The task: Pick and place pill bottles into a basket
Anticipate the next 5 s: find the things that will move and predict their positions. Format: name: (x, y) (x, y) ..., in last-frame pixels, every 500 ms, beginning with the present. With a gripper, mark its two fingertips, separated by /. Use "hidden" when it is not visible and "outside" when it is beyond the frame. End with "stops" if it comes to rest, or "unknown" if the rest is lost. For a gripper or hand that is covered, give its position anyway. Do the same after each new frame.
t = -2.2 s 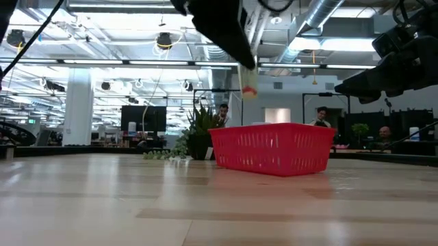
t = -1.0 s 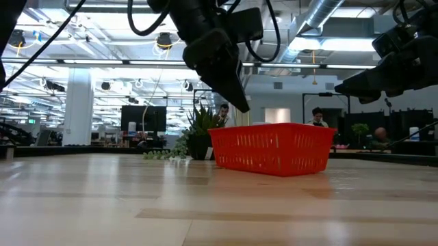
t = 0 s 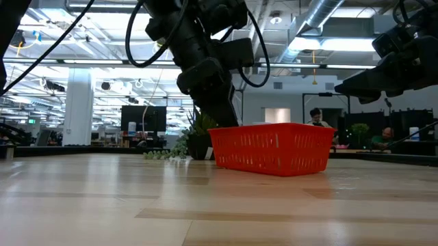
robot's left gripper: (240, 134)/(238, 135) (238, 135)/(235, 134) (240, 66)/(233, 57) (152, 42)/(134, 24) outside outside outside outside outside outside outside

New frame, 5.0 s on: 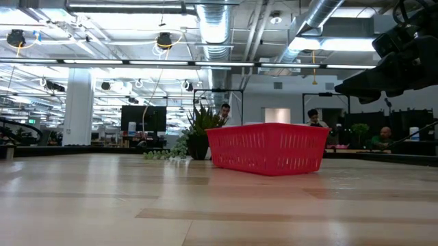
pale green pill bottle: hidden hidden (126, 63) (160, 71) (203, 80) (246, 90) (264, 122) (265, 133) (264, 138) (264, 142) (264, 143)
robot's left gripper: outside outside (98, 75)/(80, 71) (230, 21)/(227, 14) (252, 71)/(249, 69) (261, 77)/(260, 76) (273, 107)/(270, 109) (273, 113)/(269, 116) (281, 91)/(275, 90) outside outside

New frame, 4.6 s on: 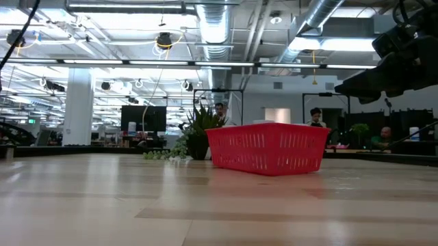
robot's left gripper: outside outside outside outside outside (61, 23)/(23, 14) (70, 30)/(36, 20) (101, 53)/(83, 44) (112, 61)/(99, 53) stops
robot's right gripper: (348, 98)/(340, 101) (348, 98)/(340, 101) (348, 98)/(340, 101) (348, 98)/(340, 101) (348, 98)/(340, 101) (348, 98)/(340, 101) (348, 98)/(340, 101) (348, 98)/(340, 101) (348, 98)/(340, 101) (348, 98)/(340, 101) (354, 71)/(342, 77)

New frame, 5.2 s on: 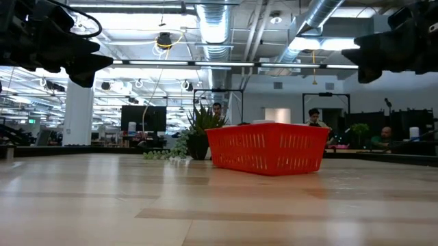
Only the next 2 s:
robot's right gripper: (357, 58)/(345, 65) (353, 47)/(344, 55) (348, 70)/(341, 77) stops

